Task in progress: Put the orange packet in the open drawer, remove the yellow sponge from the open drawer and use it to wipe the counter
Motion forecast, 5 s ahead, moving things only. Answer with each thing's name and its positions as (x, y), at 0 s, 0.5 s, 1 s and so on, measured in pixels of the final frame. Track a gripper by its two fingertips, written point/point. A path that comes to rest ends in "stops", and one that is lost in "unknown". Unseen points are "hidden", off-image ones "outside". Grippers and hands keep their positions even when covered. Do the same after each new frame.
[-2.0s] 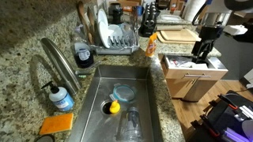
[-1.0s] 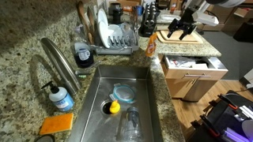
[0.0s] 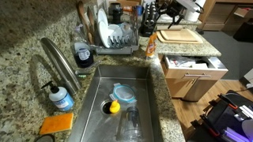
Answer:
orange packet: (151, 46) (151, 46) (151, 46) (151, 46) (151, 46) (152, 46) (161, 42) (178, 47) (186, 50) (189, 53) (192, 55)
gripper: (168, 28)/(157, 21) (166, 30)/(156, 22) (158, 38)/(148, 32) (160, 40)/(149, 34) (159, 41)/(151, 36) (156, 40)/(153, 38) (165, 34)/(164, 34) (184, 39)/(183, 38) (192, 43)/(192, 42) (198, 47)/(197, 47) (198, 52)/(197, 52)

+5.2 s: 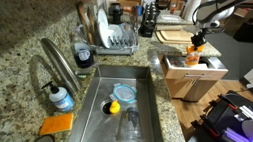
orange packet: (193, 56) (189, 57) (184, 57) (181, 57) stops
gripper: (196, 50)/(195, 50) (184, 46)/(184, 45) (186, 48)/(185, 47) (187, 48)/(184, 47) (197, 44)/(191, 41) (204, 46)/(195, 42) (216, 56)/(206, 50) (212, 55)/(203, 49) (211, 56)/(202, 50) (210, 57)/(202, 51) (209, 64)/(201, 59)

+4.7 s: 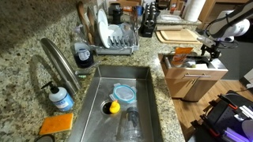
pale yellow sponge: (200, 67) (200, 67) (200, 67) (200, 67) (200, 67) (200, 67) (200, 67) (200, 68) (201, 67) (207, 58) (216, 43)
gripper: (210, 61)/(202, 56) (209, 64)/(201, 58) (212, 62)/(205, 57) (213, 62)/(205, 57) (211, 67)/(203, 63) (208, 68)/(201, 64) (208, 69)/(203, 66) (207, 67)/(206, 67) (206, 66)/(206, 66) (209, 55)/(209, 55) (223, 39)/(223, 39)

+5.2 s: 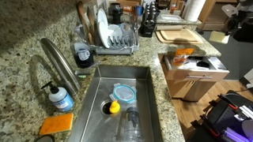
pale yellow sponge: (219, 37) (217, 37) (213, 36) (207, 41) (203, 47) (198, 48) (181, 44) (184, 47) (193, 48) (204, 48) (214, 49)
gripper: (227, 35)/(227, 35) (225, 34)/(225, 34) (221, 33)/(221, 33) (213, 44)/(213, 44) (211, 47)/(211, 47) (205, 48)/(205, 48) (187, 42)/(187, 42) (189, 47)/(189, 47) (194, 47)/(194, 47) (211, 48)/(211, 48) (220, 49)/(220, 49)

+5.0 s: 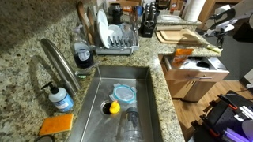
pale yellow sponge: (214, 49) (201, 47) (190, 46) (178, 47) (175, 49) (192, 49) (210, 51) (212, 50) (195, 50) (176, 50) (173, 44)
gripper: (220, 49)/(220, 49) (207, 47)/(207, 46) (196, 46)/(196, 46) (180, 46)/(180, 46) (176, 47)/(176, 46) (197, 47)/(197, 47) (218, 51)/(218, 51) (219, 48)/(219, 48) (202, 47)/(202, 47) (187, 46)/(187, 46) (175, 42)/(175, 42)

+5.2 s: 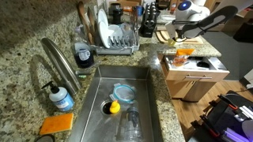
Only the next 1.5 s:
pale yellow sponge: (174, 42) (187, 43) (188, 45) (189, 46)
gripper: (179, 37)/(179, 37) (192, 40)/(192, 40) (194, 45)/(195, 43) (195, 43)/(196, 39)

